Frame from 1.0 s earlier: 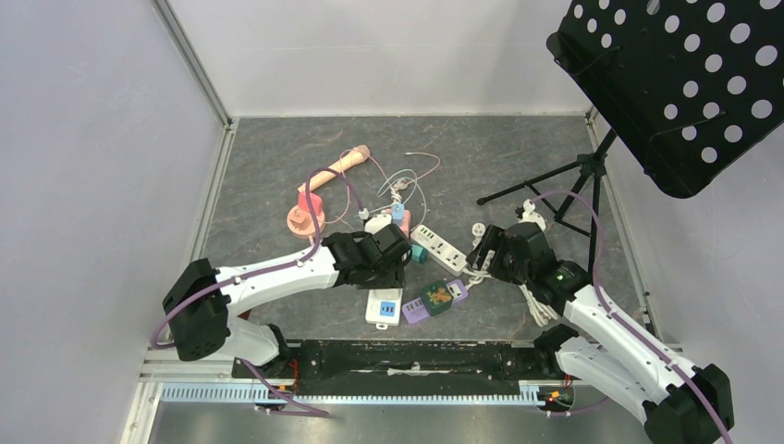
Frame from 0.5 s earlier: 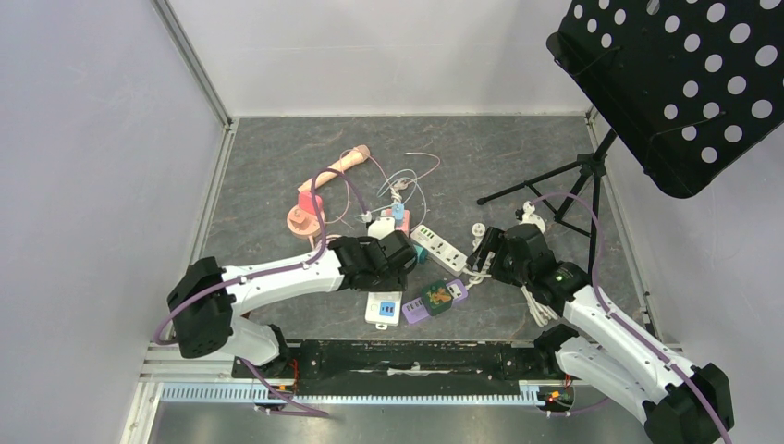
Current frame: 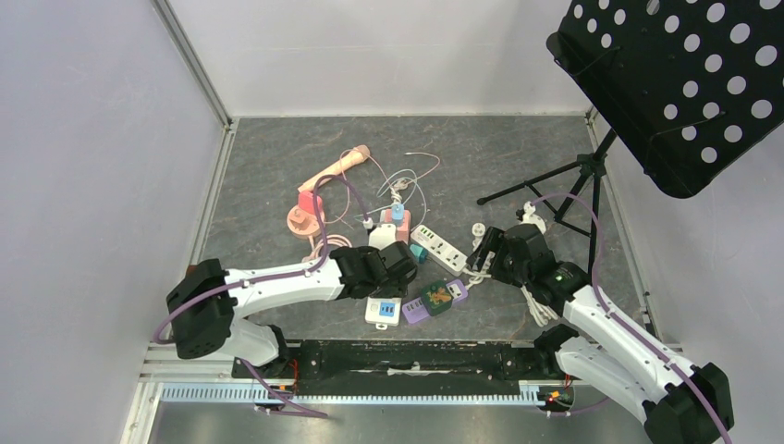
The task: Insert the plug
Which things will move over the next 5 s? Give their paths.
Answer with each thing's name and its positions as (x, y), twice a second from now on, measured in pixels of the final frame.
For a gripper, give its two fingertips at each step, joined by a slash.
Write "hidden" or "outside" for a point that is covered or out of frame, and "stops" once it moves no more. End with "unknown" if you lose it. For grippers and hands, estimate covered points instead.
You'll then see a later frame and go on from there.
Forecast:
teal plug adapter: (418, 254) (418, 254) (417, 254) (416, 253) (415, 248) (410, 229) (408, 226) (412, 225) hidden hidden hidden
robot's left gripper: (379, 289)/(401, 289) (378, 257)/(408, 257) (349, 217)/(379, 211) (344, 218)/(372, 210) (347, 216)/(373, 208) (363, 211)/(387, 204) (399, 219)/(421, 214) (408, 220)/(419, 217) (418, 208)/(431, 210) (436, 243)/(449, 249) (432, 235)/(443, 244)
robot's right gripper: (468, 260)/(494, 269) (448, 250)/(474, 251) (416, 253)/(427, 243) (414, 261)/(426, 249) (416, 255)/(420, 252) (409, 233)/(415, 227) (409, 231)/(414, 223) (409, 228)/(415, 219) (442, 220)/(471, 211) (492, 223)/(520, 229) (493, 229)/(521, 235)

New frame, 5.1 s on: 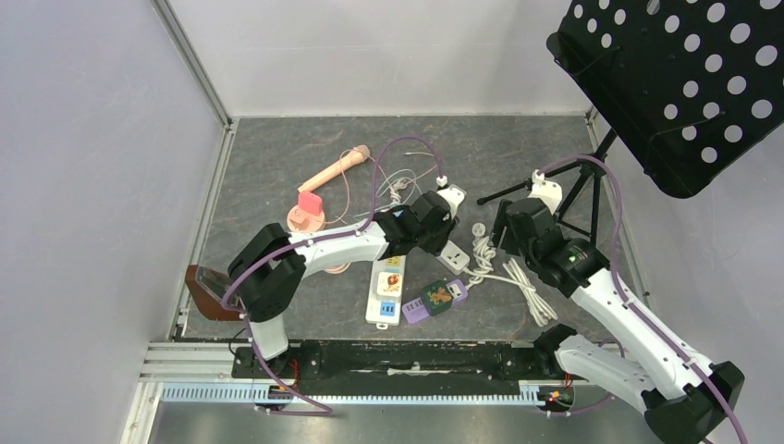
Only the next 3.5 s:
robot's left gripper: (433, 234)/(445, 242) (436, 229)/(448, 237) (437, 233)/(448, 241) (436, 236)/(447, 244) (423, 232)/(445, 247) (410, 176)/(440, 191) (272, 189)/(306, 193) (234, 213)/(265, 213)
robot's right gripper: (494, 230)/(521, 236) (493, 232)/(521, 238) (495, 231)/(523, 238) (495, 232)/(524, 238) (495, 230)/(527, 238) (494, 223)/(532, 233) (527, 199)/(568, 213) (547, 200)/(587, 216)

